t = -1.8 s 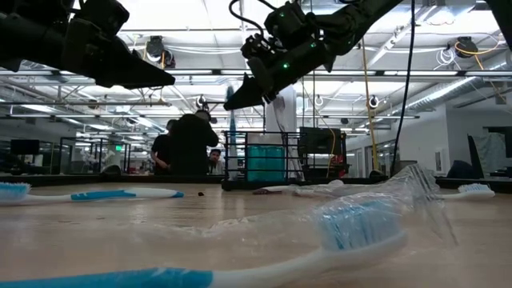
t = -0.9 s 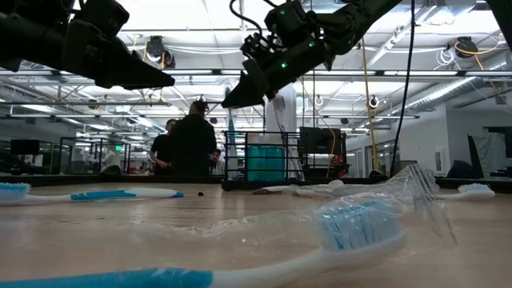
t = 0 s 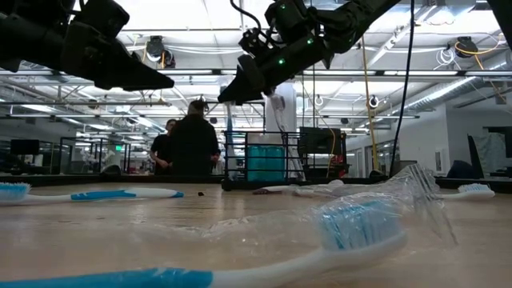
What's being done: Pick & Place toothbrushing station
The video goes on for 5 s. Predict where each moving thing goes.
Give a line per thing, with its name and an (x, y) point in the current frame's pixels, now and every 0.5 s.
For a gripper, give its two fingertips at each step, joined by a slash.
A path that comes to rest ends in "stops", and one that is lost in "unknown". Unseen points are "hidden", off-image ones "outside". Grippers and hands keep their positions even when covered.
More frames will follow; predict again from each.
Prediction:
blue and white toothbrush: (89, 194) (89, 194) (89, 194) (89, 194) (89, 194) (89, 194) (89, 194) (89, 194) (89, 194) (76, 195) (77, 195)
robot's left gripper: (176, 83)/(172, 81) (175, 84)/(172, 82) (175, 84)/(172, 82) (175, 85)/(171, 83) (175, 85)/(171, 83) (174, 90)/(169, 88) (149, 129)/(143, 123) (97, 146)/(83, 137) (26, 185)/(7, 184) outside (10, 185)/outside
robot's right gripper: (220, 103)/(227, 104) (223, 101)/(230, 103) (222, 100)/(230, 103) (220, 95)/(229, 97) (222, 89)/(233, 90) (234, 54)/(241, 55) (267, 69)/(267, 70) (286, 71)/(282, 72) (320, 74)/(310, 74) (331, 78)/(320, 74) (332, 79)/(322, 76)

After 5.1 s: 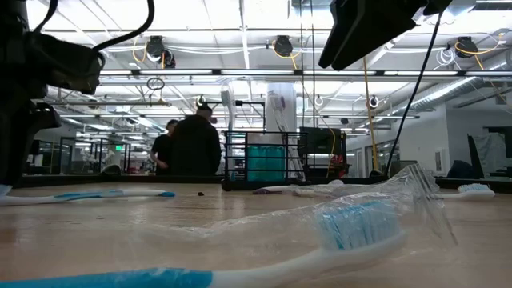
blue and white toothbrush: (77, 195) (75, 196) (74, 196) (100, 191) (142, 183) (180, 173) (218, 164) (243, 157) (247, 154) (250, 152) (252, 138)
robot's left gripper: (13, 187)/outside outside outside outside (93, 199)/(92, 200) (148, 185)/(147, 186) (179, 176)/(178, 177) (187, 173)/(187, 174) (193, 171)/(192, 172) (199, 168)/(198, 169) (205, 137)/(204, 140)
robot's right gripper: (333, 80)/(322, 76) (334, 81)/(323, 77) (335, 81)/(324, 77) (336, 82)/(325, 78) (333, 79)/(323, 77) (299, 104)/(292, 108) (288, 135)/(285, 138) (288, 155)/(285, 156) (285, 155)/(285, 156) (286, 161)/(286, 161) (284, 159)/(284, 159)

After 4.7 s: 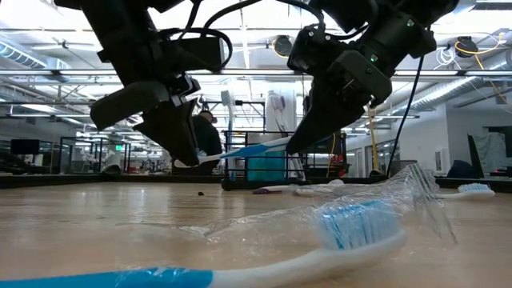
blue and white toothbrush: (252, 150) (252, 129) (251, 108) (255, 67) (250, 41) (238, 41) (240, 46) (246, 53) (259, 50) (248, 58) (235, 69)
robot's left gripper: (201, 163)/(201, 164) (207, 91)/(207, 96) (193, 44)/(196, 46) (205, 32)/(208, 26) (225, 13)/(224, 5) (241, 6)/outside (245, 7)/(244, 7) (262, 26)/(262, 26) (274, 26)/(274, 25) (259, 37)/(259, 37) (250, 50)/(250, 50)
robot's right gripper: (286, 161)/(286, 161) (280, 156)/(281, 156) (265, 133)/(265, 133) (280, 85)/(280, 85) (257, 68)/(257, 68) (247, 70)/(247, 71) (247, 72)/(248, 73) (246, 92)/(250, 96) (263, 86)/(270, 94) (306, 74)/(313, 77) (335, 74)/(338, 80)

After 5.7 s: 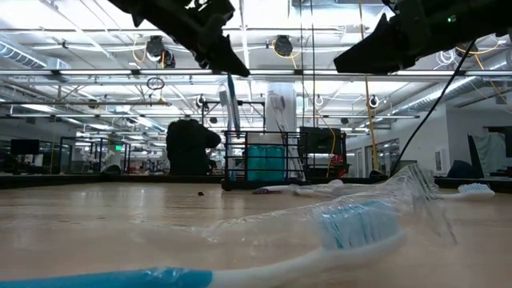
blue and white toothbrush: (232, 91) (233, 107) (235, 123) (235, 131) stops
blue and white toothbrush: (415, 194) (415, 194) (415, 194) (415, 194) (415, 194) (415, 194) (415, 194) (415, 194) (414, 189) (409, 162) (403, 135)
robot's left gripper: (250, 75)/(250, 75) (256, 98)/(256, 98) (254, 113)/(254, 113) (255, 112)/(257, 110) (256, 82)/(261, 78) (270, 45)/(271, 38) (278, 43)/(275, 34) (280, 48)/(277, 39) (279, 49)/(277, 40) (279, 50)/(277, 40) (259, 73)/(250, 63)
robot's right gripper: (335, 70)/(338, 76) (335, 71)/(338, 76) (334, 70)/(337, 75) (334, 70)/(337, 75) (335, 72)/(338, 77) (385, 135)/(382, 137) (493, 161)/(479, 166) (483, 201)/(469, 197) (481, 220)/(471, 216) (476, 210)/(475, 210) (461, 155)/(460, 155)

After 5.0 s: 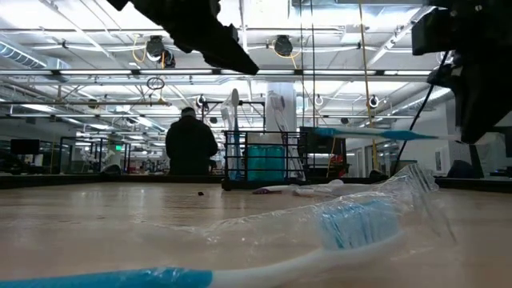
blue and white toothbrush: (403, 135) (348, 127) (307, 100) (298, 91) (298, 92) (297, 92) (295, 75) (292, 39) (290, 3) (253, 1) (245, 2)
robot's left gripper: (259, 73)/(250, 63) (241, 82)/(227, 70) (238, 81)/(225, 69) (243, 120)/(233, 114) (250, 103)/(245, 94) (247, 101)/(247, 100) (253, 102)/(253, 101) (258, 62)/(258, 61) (247, 24)/(247, 23) (215, 4)/(215, 1) (225, 29)/(225, 27)
robot's right gripper: (461, 155)/(460, 155) (415, 132)/(414, 132) (369, 121)/(368, 121) (359, 118)/(358, 118) (359, 118)/(358, 118) (356, 116)/(355, 116) (340, 75)/(338, 76) (387, 62)/(386, 63) (338, 51)/(338, 52) (335, 2)/(327, 16) outside/(287, 5)

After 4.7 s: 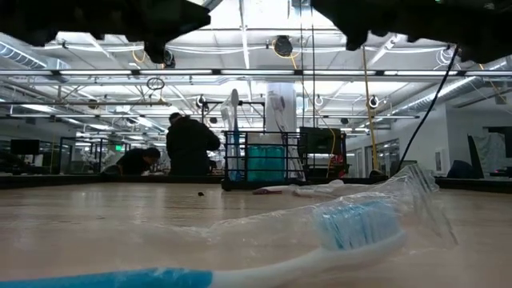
blue and white toothbrush: (238, 0) (249, 3) (253, 4) (251, 7) (236, 25) (228, 51) (242, 59) (244, 72) (244, 84) (243, 108) (243, 126)
robot's left gripper: (210, 14)/(210, 11) (231, 37)/(231, 35) (232, 43)/(232, 41) (233, 49)/(233, 47) (211, 90)/(209, 83) (180, 119)/(176, 113) stops
robot's right gripper: outside/(313, 9) outside outside outside outside (228, 21)/(228, 21) (234, 20)/(234, 21) (239, 43)/(239, 44) (240, 54)/(240, 55) (244, 78)/(245, 79) (239, 103)/(239, 104)

